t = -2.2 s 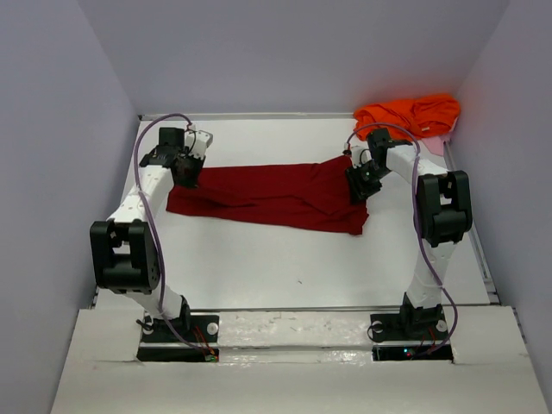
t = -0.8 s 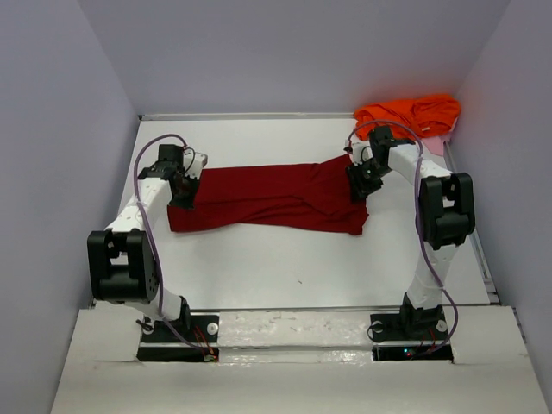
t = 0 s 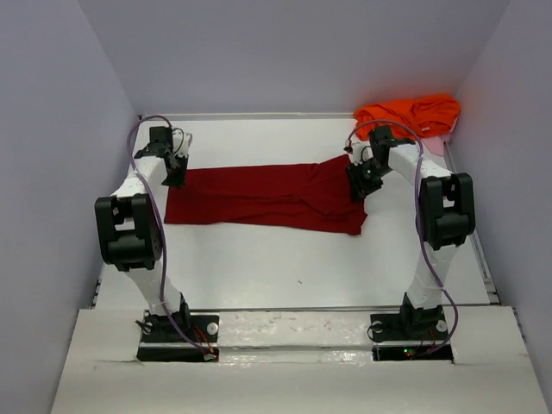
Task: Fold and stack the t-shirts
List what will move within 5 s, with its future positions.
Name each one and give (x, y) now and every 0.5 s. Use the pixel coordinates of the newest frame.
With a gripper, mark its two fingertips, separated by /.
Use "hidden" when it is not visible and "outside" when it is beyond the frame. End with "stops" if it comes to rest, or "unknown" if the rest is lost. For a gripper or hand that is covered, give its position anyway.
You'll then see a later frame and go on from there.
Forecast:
dark red t-shirt: (269, 196) (266, 195) (265, 194) (265, 194) (264, 193) (262, 186) (261, 174) (260, 169) stops
left gripper: (179, 187)/(182, 186) (181, 185)/(185, 183) (182, 174)/(191, 172) (191, 183)/(202, 181) (197, 186)/(207, 180) (193, 177)/(203, 164) (194, 178)/(203, 165) (194, 180)/(203, 168) (194, 182)/(202, 171) (188, 183)/(195, 171) (191, 193)/(198, 184)
right gripper: (353, 202)/(365, 198) (352, 202)/(364, 199) (351, 200)/(363, 197) (341, 187)/(353, 184) (321, 203)/(334, 198) (319, 190)/(332, 186) (317, 166)/(330, 163) (309, 149)/(321, 149) (290, 139)/(301, 143) (248, 172)/(262, 173) (288, 168)/(301, 167)

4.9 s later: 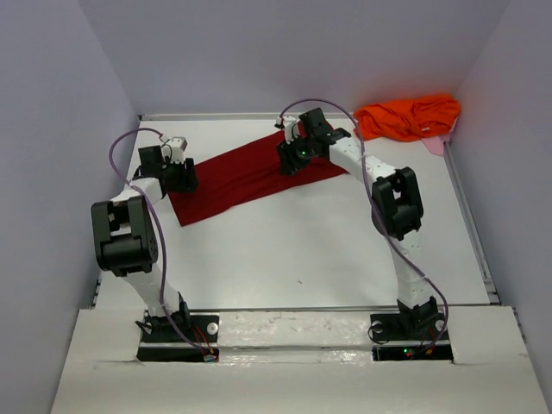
dark red t-shirt: (260, 169) (260, 169) (268, 169) (274, 175) (279, 186) (284, 199) (286, 206) (286, 206) (284, 204) stops
left gripper: (191, 192)/(198, 184) (189, 194)/(196, 187) (205, 199)/(213, 192) (220, 214)/(229, 205) (226, 207)/(237, 200) (226, 182)/(239, 178) (211, 167)/(226, 160) (199, 169)/(216, 157) stops
right gripper: (281, 173)/(294, 173) (332, 131)/(344, 135) (328, 132)/(340, 137) (324, 140)/(336, 143) (323, 147)/(335, 149) (323, 151)/(335, 152) (323, 165)/(334, 164) (322, 166)/(333, 165) (319, 159)/(330, 158) (311, 157)/(323, 157) (298, 158)/(310, 160)

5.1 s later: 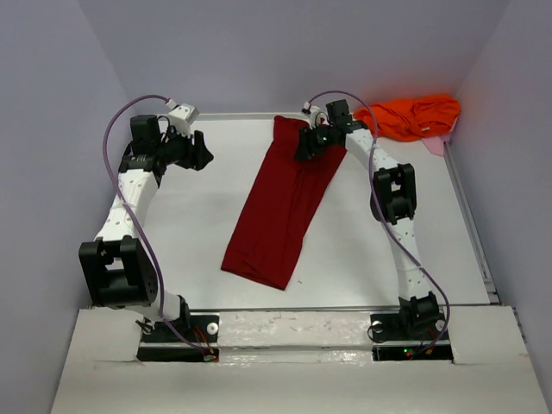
dark red t-shirt: (283, 201) (283, 201) (282, 200) (282, 200) (282, 199) (282, 198) (282, 198) (283, 199) (289, 199) (294, 200) (294, 200)
left gripper: (198, 171)/(214, 157) (196, 167)/(208, 152) (195, 166)/(208, 151) (193, 178)/(206, 162) (189, 196)/(201, 180) (185, 210)/(195, 193) (181, 205)/(189, 185) (180, 204)/(188, 183) (177, 195)/(185, 173) (179, 194)/(190, 175) (199, 220)/(218, 219)
right gripper: (295, 159)/(308, 160) (309, 160)/(321, 161) (310, 161)/(322, 161) (305, 175)/(318, 174) (300, 197)/(315, 196) (290, 222)/(306, 219) (265, 250)/(281, 244) (271, 253)/(286, 246) (290, 235)/(306, 232) (309, 227)/(326, 226) (327, 251)/(342, 249)

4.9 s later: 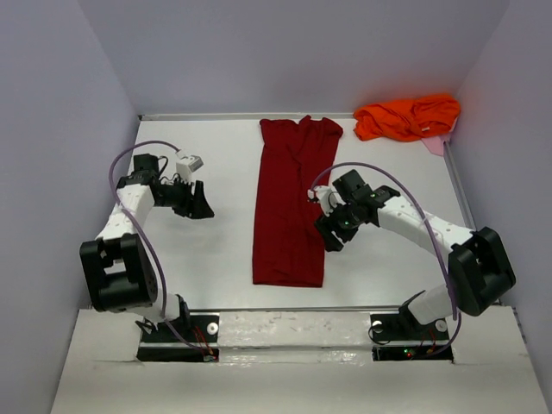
left gripper: (196, 218)/(214, 216) (210, 225)/(228, 222) (224, 230)/(241, 226) (233, 231)/(248, 226) (228, 226)/(242, 218) (220, 221)/(234, 210) (215, 217)/(228, 205) (213, 215)/(226, 204) stops
right gripper: (327, 251)/(342, 248) (327, 254)/(342, 252) (326, 258)/(342, 256) (326, 262)/(342, 259) (323, 262)/(338, 259) (319, 263)/(334, 259) (309, 266)/(327, 263) (290, 272)/(316, 272) (271, 278)/(304, 282) (266, 282)/(300, 286) (266, 287)/(296, 290)

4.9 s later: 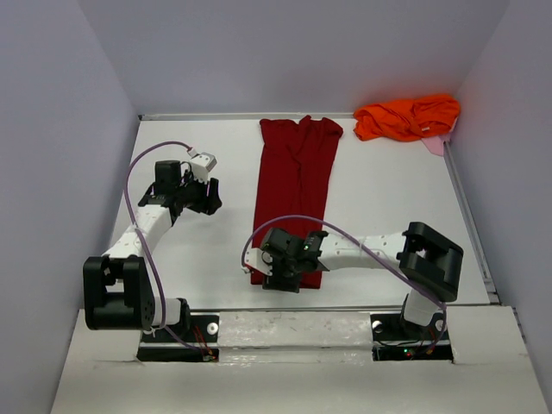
dark red t-shirt: (293, 200) (293, 200) (294, 199) (295, 196) (296, 179) (296, 172) (296, 169) stops
right gripper: (263, 288)/(298, 292) (276, 285)/(285, 285) (281, 279)/(287, 280) (287, 267)/(291, 268) (290, 219)/(294, 220) (292, 184)/(296, 185) (290, 179)/(296, 180) (283, 171)/(301, 179) (285, 171)/(309, 185) (287, 185)/(310, 200) (285, 182)/(308, 197)

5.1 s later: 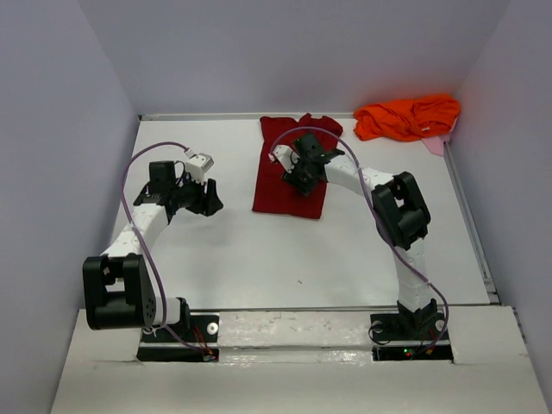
dark red t-shirt: (295, 166) (295, 166) (296, 166) (296, 166) (295, 166) (294, 167) (295, 190) (293, 208) (292, 197) (292, 189) (292, 181)
right gripper: (285, 180)/(307, 196) (298, 164)/(319, 179) (303, 154)/(323, 170) (274, 216)/(304, 226) (277, 214)/(300, 222) (283, 215)/(293, 219) (293, 240)/(297, 241) (297, 254)/(302, 255) (292, 227)/(297, 228) (286, 193)/(298, 199) (280, 159)/(299, 170)

